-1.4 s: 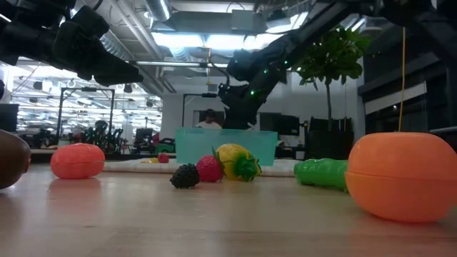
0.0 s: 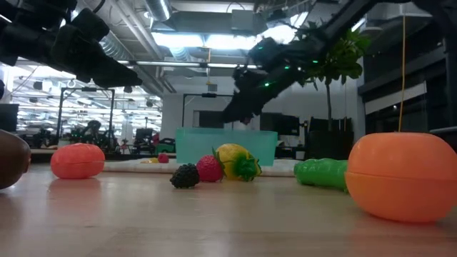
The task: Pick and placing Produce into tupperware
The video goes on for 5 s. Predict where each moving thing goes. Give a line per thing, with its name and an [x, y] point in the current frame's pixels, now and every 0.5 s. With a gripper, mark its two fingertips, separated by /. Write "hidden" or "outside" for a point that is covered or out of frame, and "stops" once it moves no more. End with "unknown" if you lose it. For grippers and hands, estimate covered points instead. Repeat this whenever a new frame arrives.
robot's left gripper: [142, 82]/[137, 77] [142, 82]/[137, 76] [142, 81]/[137, 75] [144, 95]/[143, 91] [144, 118]/[143, 118] [157, 130]/[157, 132] [160, 145]/[161, 147] [162, 157]/[162, 159] [165, 161]/[166, 164] [168, 157]/[170, 160] [166, 161]/[167, 162]
robot's right gripper: [220, 119]/[225, 123] [247, 101]/[247, 107] [263, 90]/[260, 98] [270, 86]/[266, 94] stops

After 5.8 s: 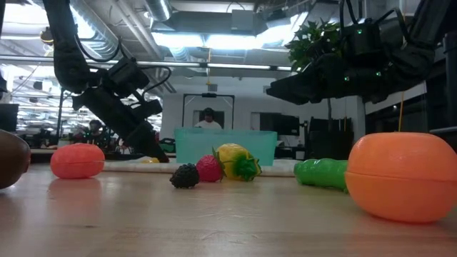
small red toy berry: [164, 158] [161, 144] [161, 106] [162, 87] [174, 73] [192, 69] [208, 81] [212, 101] [211, 110] hidden hidden
robot's left gripper: [167, 160]/[167, 161] [165, 147]/[166, 147] [163, 106]/[163, 104] [161, 85]/[158, 81] [174, 66]/[172, 64] [192, 69]/[191, 67] [213, 84]/[213, 82] [214, 98]/[214, 97] [213, 116]/[213, 115] [208, 143]/[208, 142] [209, 143]/[209, 142]
robot's right gripper: [270, 89]/[266, 95] [270, 89]/[266, 95] [270, 89]/[266, 95] [270, 89]/[266, 95] [273, 83]/[270, 91] [287, 79]/[283, 87] stops

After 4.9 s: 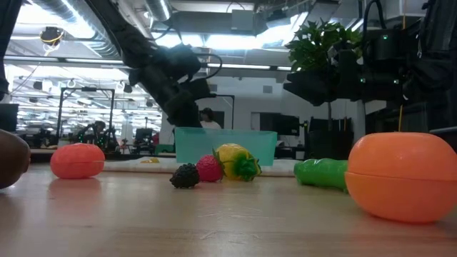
robot's left gripper: [208, 144]/[208, 143] [213, 112]/[212, 108] [187, 76]/[185, 72] [165, 70]/[162, 65] [163, 75]/[161, 71] [165, 71]/[163, 66] stops
robot's right gripper: [286, 81]/[283, 90] [287, 81]/[283, 90] [292, 59]/[285, 75] [296, 45]/[288, 61] [316, 74]/[313, 89] [362, 106]/[363, 122] [391, 122]/[392, 136] [401, 163]/[400, 167] [394, 187]/[395, 186] [385, 188]/[391, 186] [392, 190]/[394, 188]

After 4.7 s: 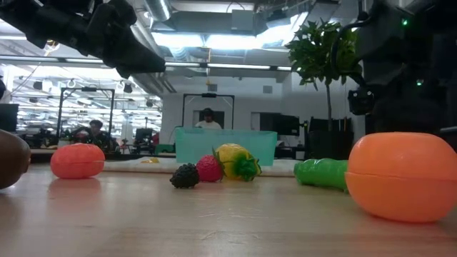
pink toy fruit: hidden hidden [381, 135] [343, 95] [348, 61] [324, 67] [299, 74] [268, 80] [249, 87] [247, 98] [248, 116]
robot's left gripper: [165, 69]/[164, 64] [165, 68]/[164, 65] [165, 68]/[164, 65] [165, 68]/[164, 66] [165, 68]/[164, 66] [166, 68]/[166, 67] [148, 80]/[148, 80] [148, 85]/[147, 84] stops
robot's right gripper: [385, 188]/[390, 186] [398, 189]/[399, 189] [389, 146]/[389, 148] [337, 98]/[335, 101] [341, 64]/[338, 67] [320, 76]/[319, 78] [289, 79]/[288, 81] [255, 83]/[256, 84] [243, 96]/[244, 97] [244, 99]/[245, 100] [245, 124]/[246, 125]

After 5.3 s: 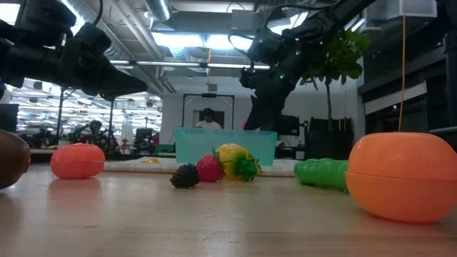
robot's left gripper: [147, 88]/[146, 86] [147, 88]/[146, 87] [147, 89]/[146, 87] [148, 87]/[146, 85] [146, 84]/[145, 83] [140, 76]/[140, 76] [118, 57]/[118, 57] [103, 49]/[103, 49] [81, 87]/[81, 86] [79, 92]/[79, 89] [75, 96]/[73, 86]
robot's right gripper: [246, 134]/[246, 135] [242, 132]/[244, 133] [243, 129]/[245, 132] [252, 89]/[252, 93] [274, 84]/[272, 89] [274, 82]/[272, 88] [277, 86]/[274, 92] [283, 84]/[277, 91] [288, 82]/[280, 90] stops

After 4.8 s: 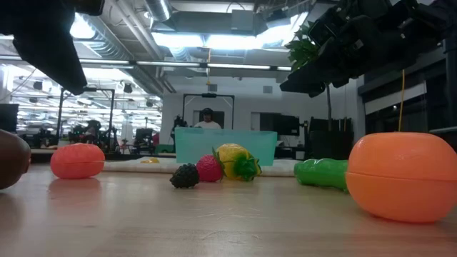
robot's left gripper: [81, 94]/[82, 87] [75, 96]/[72, 86] [75, 96]/[73, 85] [85, 99]/[88, 88] [85, 105]/[94, 94] [74, 141]/[87, 141] [82, 148]/[96, 148] [73, 156]/[86, 157] [75, 159]/[88, 161] [70, 172]/[79, 179] [76, 171]/[86, 178]

